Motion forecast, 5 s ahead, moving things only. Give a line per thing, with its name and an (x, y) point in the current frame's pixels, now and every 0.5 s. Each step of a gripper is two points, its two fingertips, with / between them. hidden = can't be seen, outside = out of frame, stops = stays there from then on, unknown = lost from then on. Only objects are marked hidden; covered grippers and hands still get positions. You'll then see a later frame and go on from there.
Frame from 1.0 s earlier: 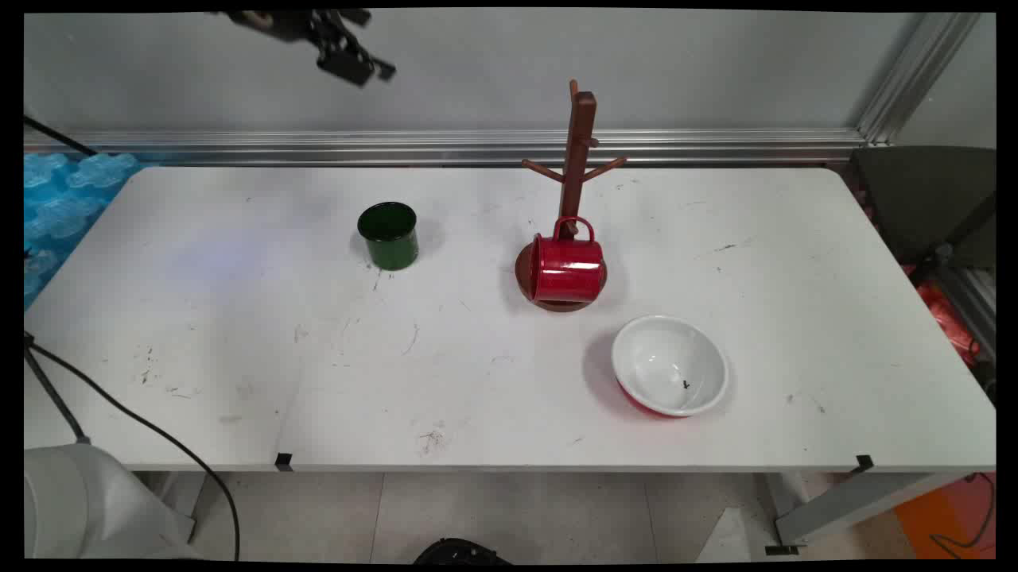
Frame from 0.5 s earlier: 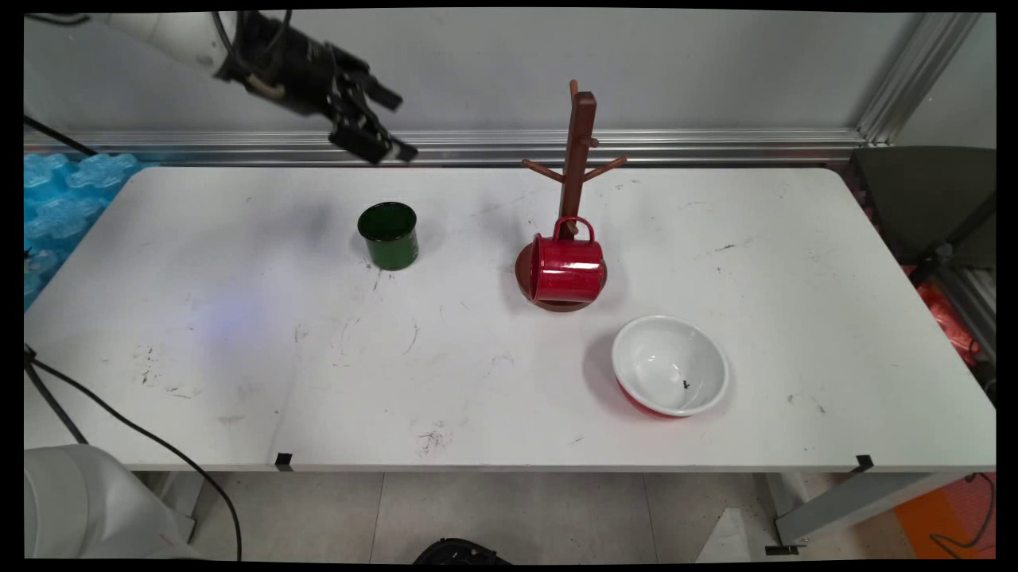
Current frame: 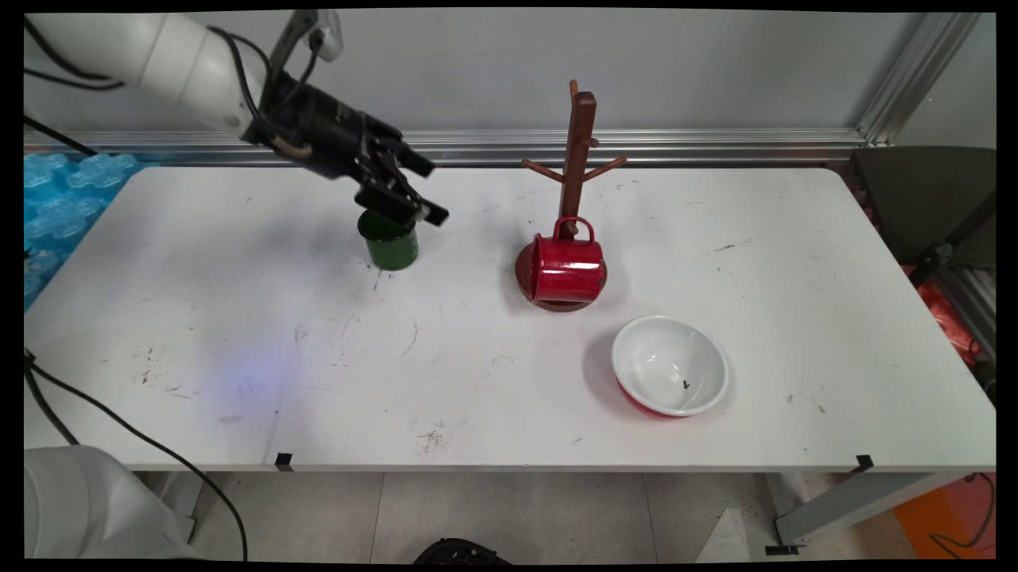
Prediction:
red mug: (568, 265) (568, 265) (568, 265) (568, 265) (568, 265) (568, 265) (566, 267) (564, 269) (563, 271) (563, 275) (544, 276)
robot gripper: (444, 218)/(431, 168) (476, 252)/(461, 208) (504, 266)/(485, 225) (526, 283)/(505, 244) (540, 284)/(524, 253) (554, 284)/(543, 262) (555, 286)/(545, 268) (554, 288)/(546, 274) (553, 289)/(547, 278) (553, 288)/(547, 277) (534, 286)/(530, 275)

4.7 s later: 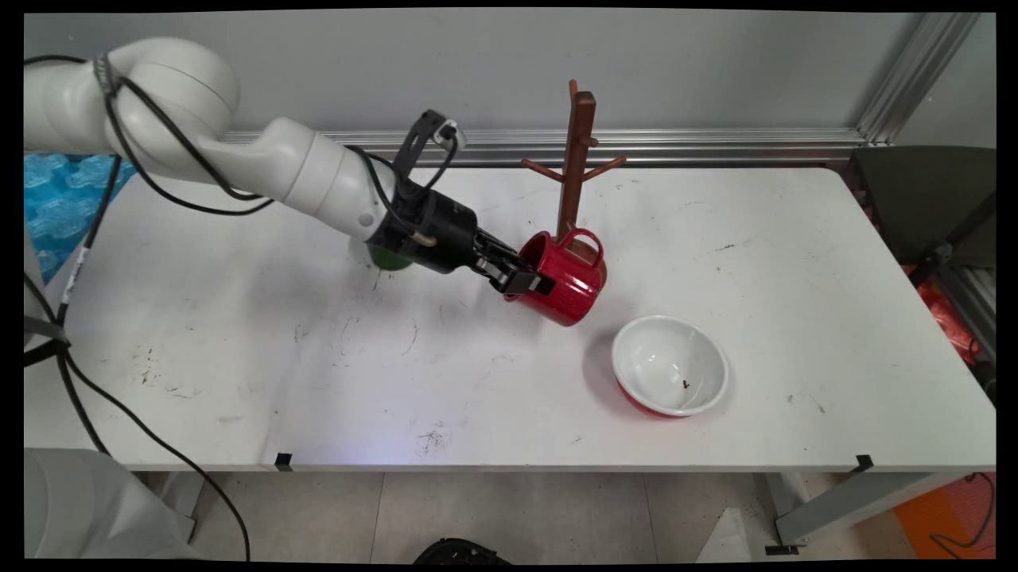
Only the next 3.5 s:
red mug: (560, 278) (530, 275) (491, 271) (451, 267) (426, 267) (413, 275) (398, 284) (393, 296)
robot gripper: (552, 288)/(546, 276) (519, 285)/(516, 274) (479, 282)/(479, 271) (439, 279)/(441, 268) (413, 281)/(416, 270) (399, 290)/(402, 279) (387, 299)/(390, 288) (381, 312)/(384, 301)

